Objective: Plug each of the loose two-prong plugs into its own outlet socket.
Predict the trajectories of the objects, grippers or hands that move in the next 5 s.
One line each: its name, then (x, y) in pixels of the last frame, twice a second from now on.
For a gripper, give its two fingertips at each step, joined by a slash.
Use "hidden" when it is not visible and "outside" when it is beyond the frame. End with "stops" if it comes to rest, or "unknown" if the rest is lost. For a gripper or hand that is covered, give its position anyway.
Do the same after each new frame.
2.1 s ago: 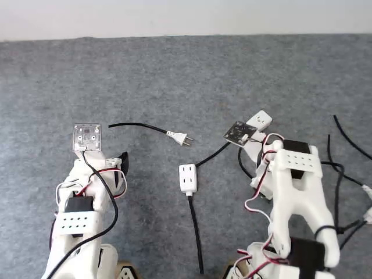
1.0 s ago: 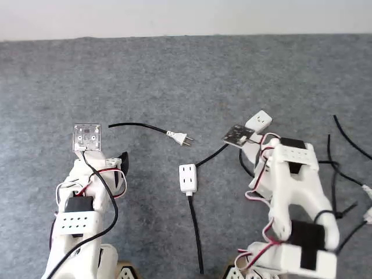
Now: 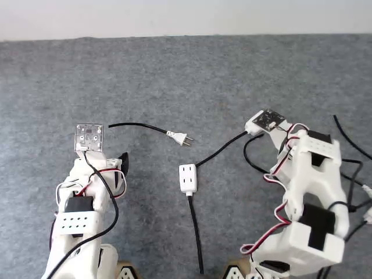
white two-prong plug with black cord: (263, 166) (263, 166) (263, 166) (262, 166) (263, 172) (263, 174) (265, 171) (266, 168) (257, 172) (257, 171) (260, 171)
right gripper: (278, 189)/(286, 180) (277, 187)/(287, 176) (271, 187)/(279, 176) (273, 188)/(281, 177) (272, 192)/(279, 182) (271, 193)/(278, 183) (271, 191)/(279, 181) (271, 189)/(280, 179) (267, 189)/(276, 180) (266, 188)/(275, 178) (270, 183)/(281, 174)

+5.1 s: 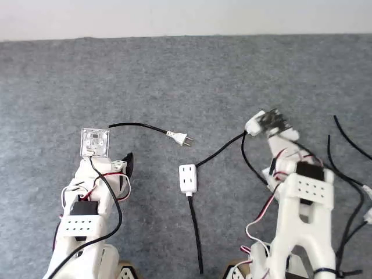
white two-prong plug with black cord: (261, 171) (261, 171) (261, 171) (261, 171) (261, 171) (261, 171) (260, 171) (258, 172) (257, 172) (251, 171) (231, 164)
left gripper: (132, 152)/(105, 153) (132, 154)/(105, 154) (134, 155)/(103, 156) (137, 156)/(97, 158) (139, 156)/(96, 159) (141, 155)/(97, 158) (141, 153)/(97, 158) (141, 153)/(97, 158) (141, 153)/(97, 158) (141, 153)/(97, 158) (142, 156)/(98, 158)
right gripper: (271, 183)/(283, 173) (275, 182)/(290, 173) (277, 185)/(293, 175) (276, 193)/(291, 182) (270, 196)/(284, 184) (269, 197)/(283, 186) (272, 198)/(284, 188) (271, 199)/(282, 189) (271, 199)/(280, 190) (266, 197)/(274, 188) (243, 188)/(252, 180)

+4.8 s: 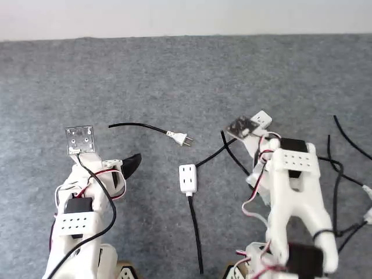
white two-prong plug with black cord: (244, 169) (210, 157) (183, 159) (172, 160) (170, 163) (166, 163) (164, 161) (164, 158) (170, 152) (183, 149) (183, 152)
left gripper: (141, 153)/(97, 158) (143, 161)/(100, 159) (148, 168)/(122, 160) (154, 176)/(135, 165) (155, 178)/(137, 166) (154, 177)/(137, 166) (155, 179)/(138, 167) (157, 183)/(141, 171) (151, 178)/(134, 167) (140, 164)/(120, 158) (140, 164)/(119, 158)
right gripper: (258, 192)/(267, 184) (221, 183)/(230, 175) (198, 183)/(206, 174) (188, 183)/(196, 174) (186, 187)/(194, 178) (181, 186)/(189, 177) (177, 179)/(185, 170) (176, 175)/(184, 167) (180, 170)/(189, 163) (186, 166)/(196, 161) (186, 170)/(196, 165)

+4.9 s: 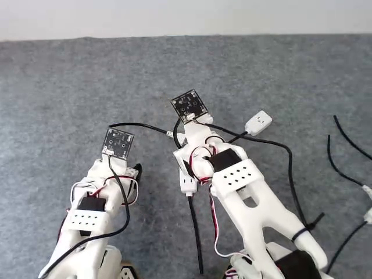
white two-prong plug with black cord: (183, 151) (183, 156) (181, 157) (176, 159) (164, 161) (152, 169) (152, 177) (263, 131) (311, 142) (341, 149) (342, 150)
white outlet socket with black cord: (191, 209) (188, 212) (187, 213) (185, 213) (184, 212) (186, 212) (206, 214) (311, 183) (346, 191) (366, 198) (364, 202)
left gripper: (140, 163)/(119, 158) (140, 164)/(119, 159) (140, 165)/(119, 159) (140, 166)/(119, 159) (140, 166)/(119, 159) (140, 166)/(119, 159) (140, 166)/(120, 160) (140, 166)/(120, 160) (147, 168)/(119, 160) (152, 169)/(118, 160) (152, 169)/(118, 160)
right gripper: (186, 169)/(196, 164) (185, 175)/(195, 170) (184, 176)/(194, 170) (182, 177)/(192, 171) (178, 179)/(189, 173) (174, 183)/(184, 176) (185, 180)/(196, 176) (302, 148)/(314, 152) outside outside (290, 112)/(314, 116)

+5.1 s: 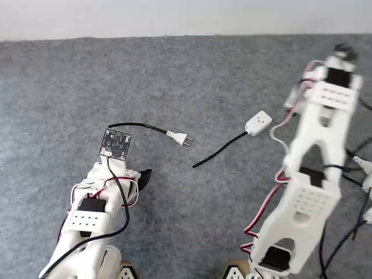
white outlet socket with black cord: (239, 136) (239, 136) (238, 136) (240, 139) (234, 160) (223, 181) (210, 194) (209, 194) (207, 194) (198, 196) (189, 197)
left gripper: (152, 169)/(118, 160) (152, 169)/(118, 160) (152, 169)/(118, 160) (150, 169)/(116, 160) (150, 169)/(116, 160) (150, 169)/(116, 160) (150, 169)/(116, 160) (150, 167)/(118, 159) (148, 160)/(125, 154) (141, 154)/(118, 151) (135, 149)/(111, 148)
right gripper: (290, 112)/(314, 116) (260, 109)/(281, 120) (246, 113)/(268, 126) (245, 121)/(265, 131) (234, 139)/(252, 143) (217, 158)/(236, 156) (201, 171)/(222, 167) (204, 171)/(223, 166) (230, 172)/(243, 170) (213, 171)/(225, 169) (196, 171)/(207, 167)

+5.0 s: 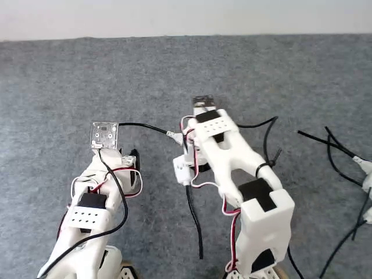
white outlet socket with black cord: (189, 197) (177, 200) (172, 202) stops
white two-prong plug with black cord: (157, 131) (157, 131) (157, 131) (157, 131) (157, 131) (155, 132) (151, 136) (166, 155) (205, 166) (208, 171) (208, 171)
left gripper: (135, 149)/(111, 148) (131, 148)/(107, 148) (126, 148)/(104, 148) (124, 142)/(96, 147) (122, 139)/(90, 146) stops
right gripper: (196, 171)/(207, 167) (179, 171)/(189, 167) (176, 161)/(187, 158) (185, 159)/(194, 149) (184, 147)/(193, 134) (181, 143)/(186, 131) (179, 146)/(183, 135) (196, 163)/(199, 153) (236, 174)/(237, 162) (234, 177)/(235, 166) (233, 178)/(235, 167)

